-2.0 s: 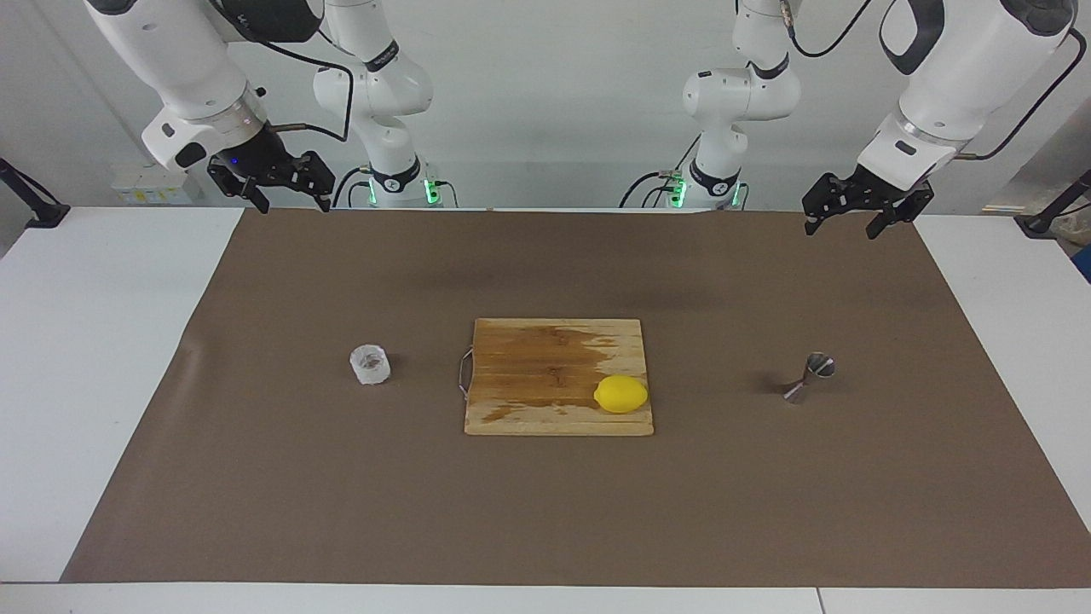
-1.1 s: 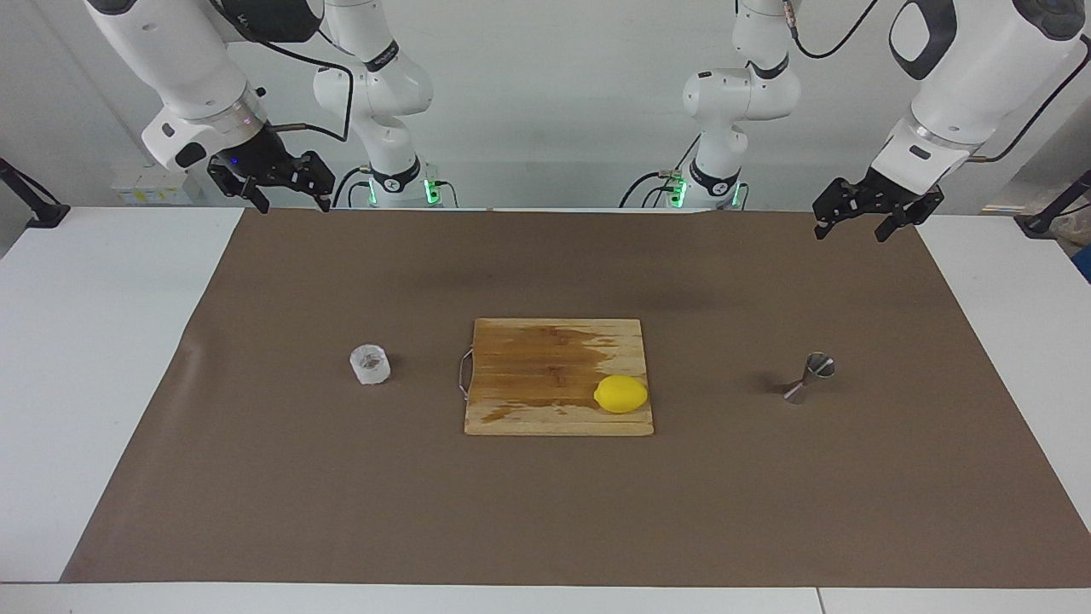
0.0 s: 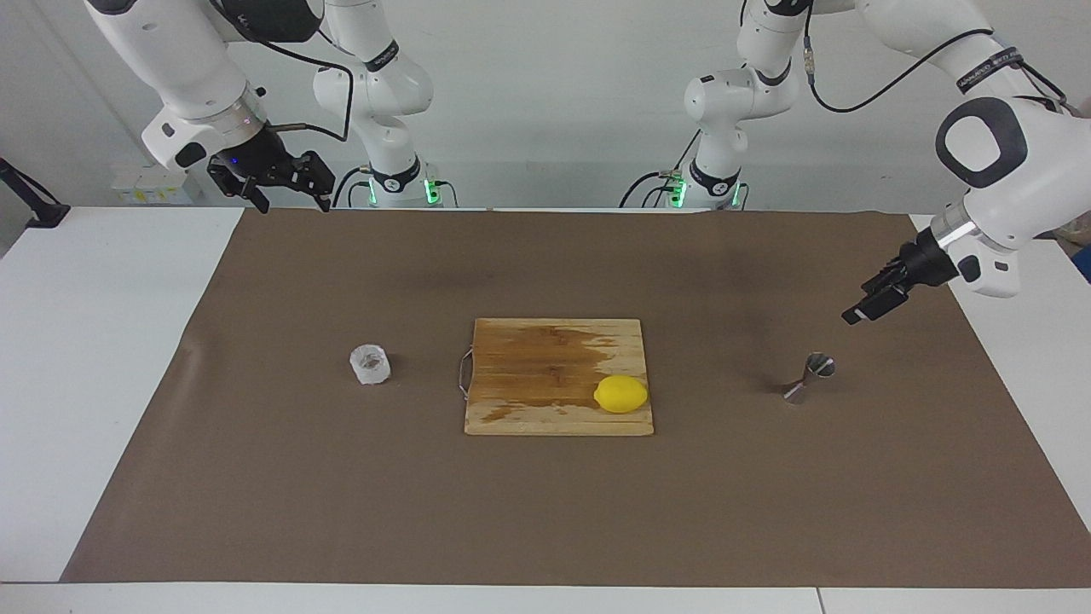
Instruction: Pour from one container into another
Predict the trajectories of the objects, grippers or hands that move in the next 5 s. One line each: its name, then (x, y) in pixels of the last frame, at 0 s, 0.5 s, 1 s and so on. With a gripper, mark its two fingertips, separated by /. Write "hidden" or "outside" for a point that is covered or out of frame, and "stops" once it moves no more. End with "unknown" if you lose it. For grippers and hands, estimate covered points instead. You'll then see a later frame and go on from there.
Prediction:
metal jigger: (808, 377) (808, 377) (808, 377) (808, 377) (808, 377) (808, 377) (808, 372) (755, 360) (660, 347) (593, 336) (579, 338)
robot's left gripper: (850, 319)/(868, 291) (878, 368)/(868, 328) (875, 392)/(857, 349) (839, 399)/(815, 358) (831, 404)/(801, 365) (818, 407)/(788, 371) (810, 394)/(803, 387) (744, 380)/(740, 376) (641, 367)/(638, 362) (572, 351)/(570, 346) (557, 350)/(554, 346)

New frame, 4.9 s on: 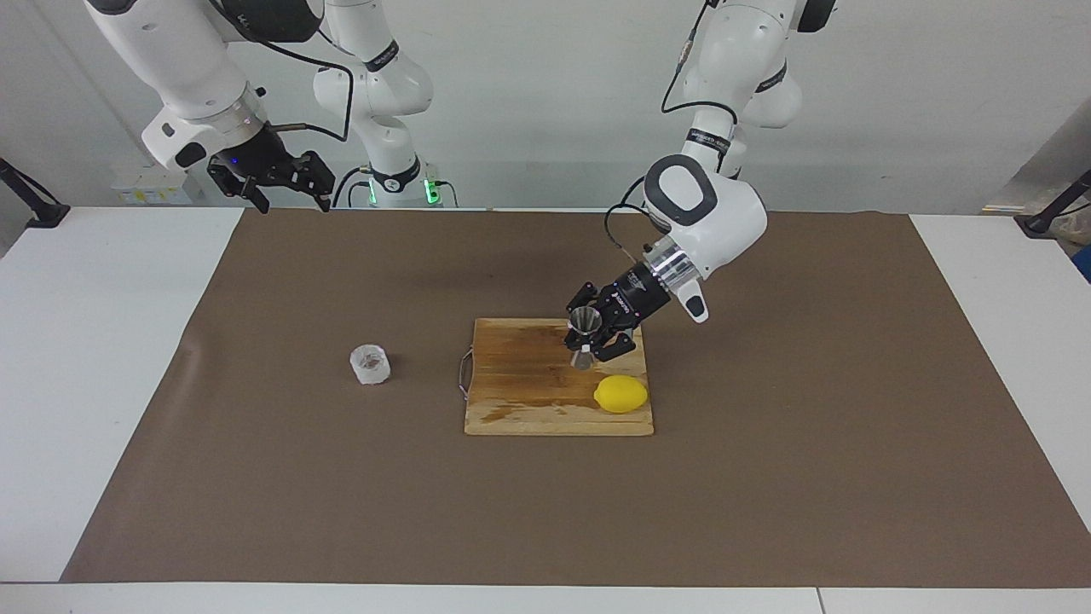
metal jigger: (583, 336) (568, 344) (561, 350) (563, 355) (567, 354) stops
robot's left gripper: (567, 353)/(564, 348) (543, 358)/(541, 354) (545, 365)/(542, 360) (549, 372)/(544, 363) (566, 383)/(543, 345) (586, 382)/(559, 346) (592, 362)/(563, 328) (597, 358)/(576, 330) (614, 363)/(613, 346) (664, 373)/(688, 366) (738, 344)/(787, 347)
robot's right gripper: (268, 208)/(325, 207) (268, 208)/(325, 207) (268, 208)/(325, 207) (268, 208)/(325, 207) (266, 208)/(323, 207) (288, 210)/(346, 197) (292, 276)/(338, 239) (295, 328)/(322, 282) (317, 360)/(335, 314) (342, 379)/(352, 335) (357, 384)/(366, 342)

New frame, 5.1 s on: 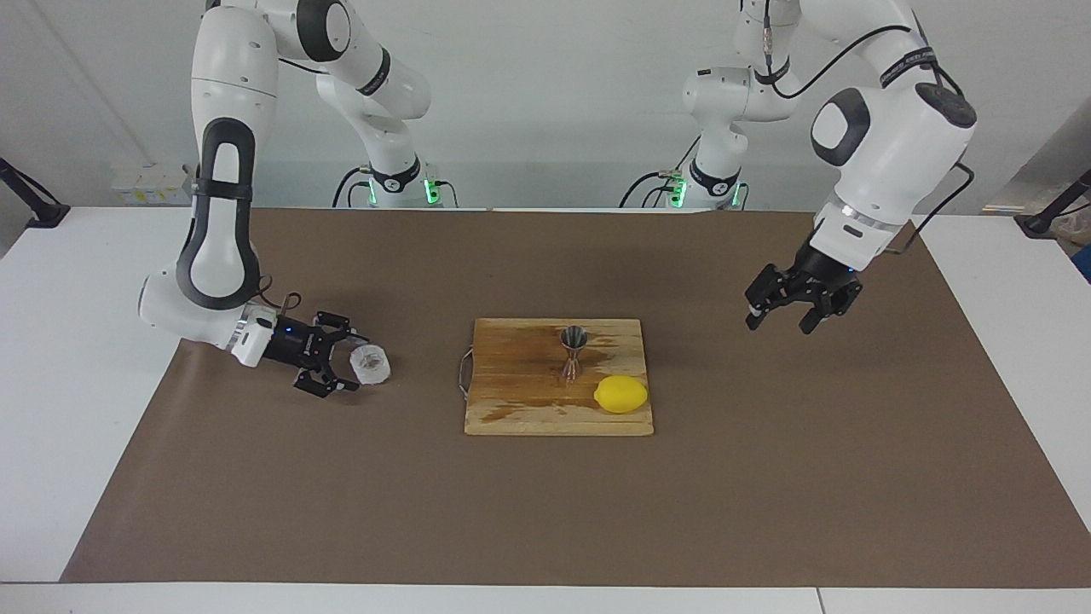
small translucent cup: (370, 363) (374, 369) (401, 363) (449, 345) (497, 325) (542, 306) (542, 313) (542, 314) (543, 314) (545, 318) (550, 323)
robot's left gripper: (754, 326)/(804, 330) (808, 258)/(866, 259) (816, 236)/(876, 237) stops
robot's right gripper: (359, 387)/(368, 346) (375, 384)/(379, 363) (392, 382)/(398, 360) (456, 365)/(462, 340) (518, 343)/(522, 319) (535, 322)/(537, 299) (536, 326)/(538, 303) (540, 332)/(542, 310) (539, 327)/(542, 305) (543, 330)/(546, 308) (547, 334)/(550, 312)

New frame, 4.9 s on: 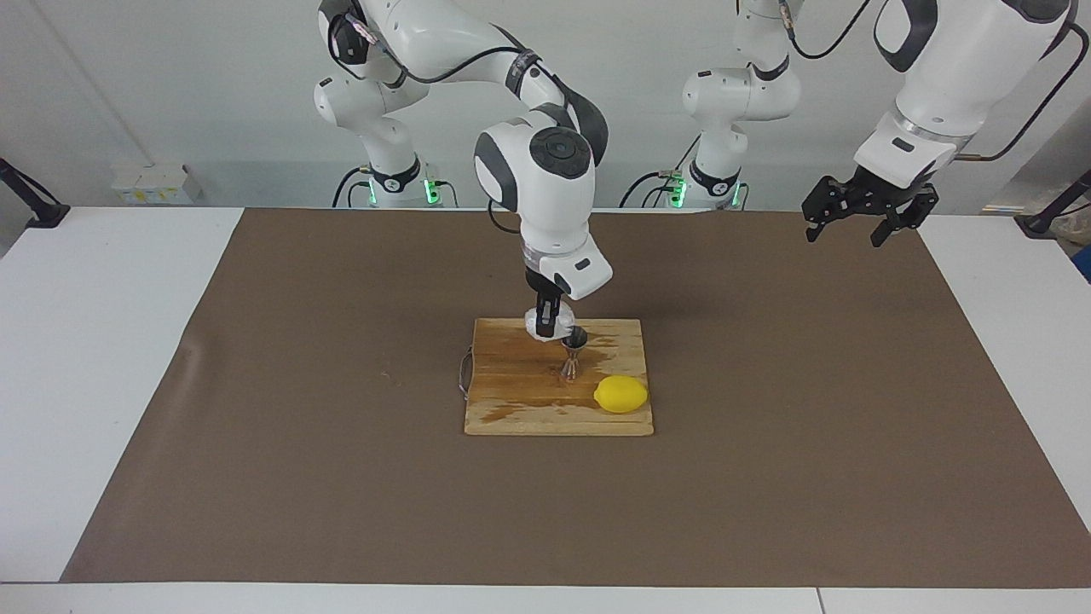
small translucent cup: (549, 322) (558, 324) (563, 312) (509, 333) (441, 346) (394, 352) (388, 358) stops
robot's right gripper: (546, 334)/(550, 312) (555, 339)/(558, 317) (557, 324)/(560, 301) (516, 352)/(517, 328) (447, 363)/(448, 339) (387, 362)/(389, 342) (390, 372)/(392, 343) (371, 358)/(378, 315) (342, 333)/(366, 289) (349, 301)/(396, 278) (300, 240)/(358, 239)

